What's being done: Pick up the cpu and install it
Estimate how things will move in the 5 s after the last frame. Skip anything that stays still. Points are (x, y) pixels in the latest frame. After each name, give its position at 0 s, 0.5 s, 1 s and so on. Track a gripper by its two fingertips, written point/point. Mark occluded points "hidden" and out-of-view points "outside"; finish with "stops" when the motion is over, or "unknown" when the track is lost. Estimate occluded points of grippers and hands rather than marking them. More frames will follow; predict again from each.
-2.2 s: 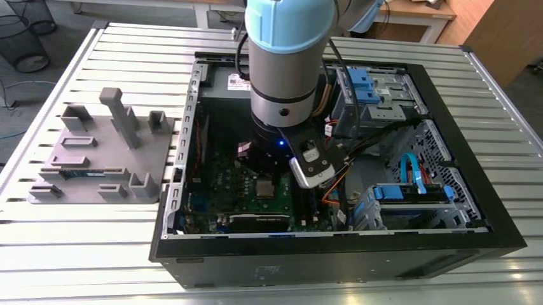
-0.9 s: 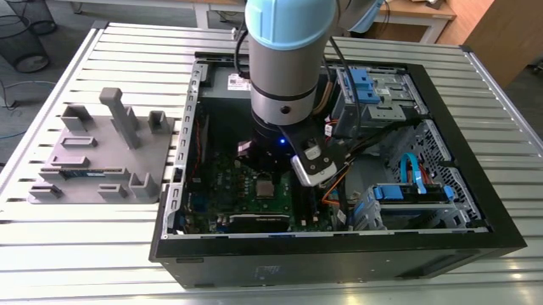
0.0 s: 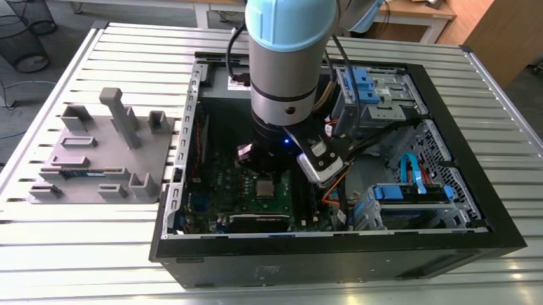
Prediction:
gripper: (279, 180)/(278, 180) (279, 179)/(278, 179) (279, 179)/(278, 179) (279, 179)/(278, 179) (280, 178)/(279, 178) (282, 177)/(282, 177) (286, 176)/(285, 176) (288, 174)/(287, 174) (290, 173)/(290, 173) stops

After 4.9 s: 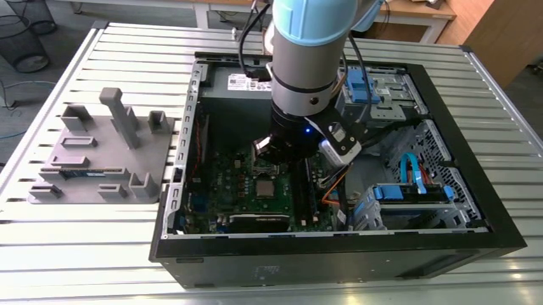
gripper: (292, 170)/(291, 170) (292, 167)/(292, 167) (294, 166)/(294, 166) (296, 165)/(295, 165) (296, 164)/(296, 164) (296, 162)/(296, 162) (296, 157)/(295, 157) (295, 156)/(295, 156) stops

